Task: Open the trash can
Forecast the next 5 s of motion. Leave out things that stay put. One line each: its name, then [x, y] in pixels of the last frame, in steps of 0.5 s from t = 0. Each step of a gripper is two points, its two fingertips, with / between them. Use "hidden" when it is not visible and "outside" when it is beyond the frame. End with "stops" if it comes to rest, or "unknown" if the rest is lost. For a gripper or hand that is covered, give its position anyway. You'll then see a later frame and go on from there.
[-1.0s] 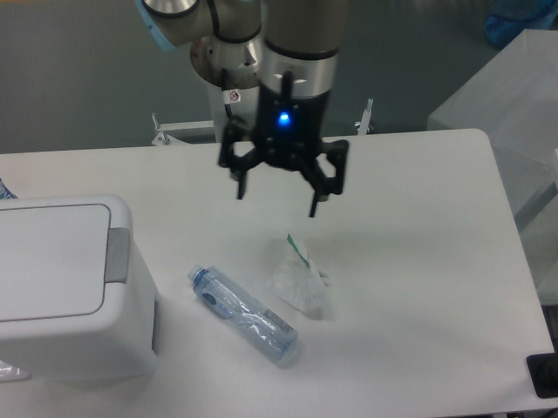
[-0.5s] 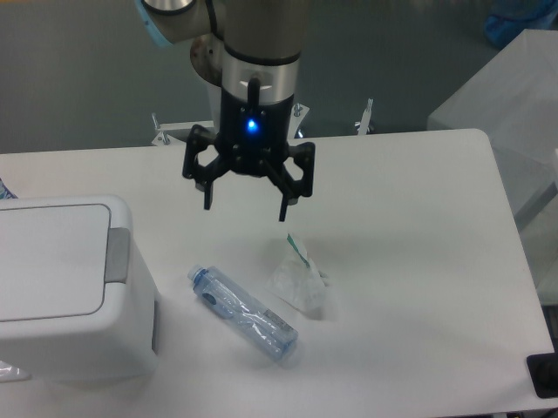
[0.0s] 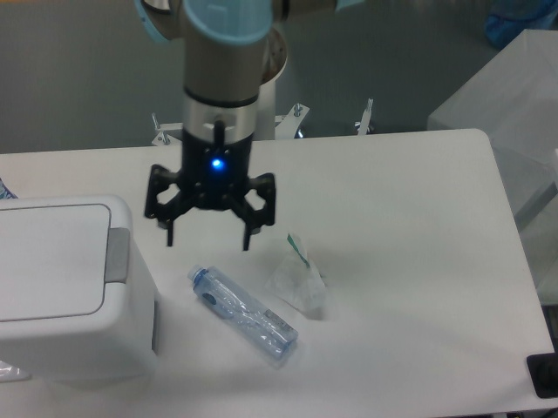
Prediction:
gripper: [241, 252]/[170, 249] [205, 260]/[133, 262] [198, 257]/[126, 262] [194, 259]/[123, 263] stops

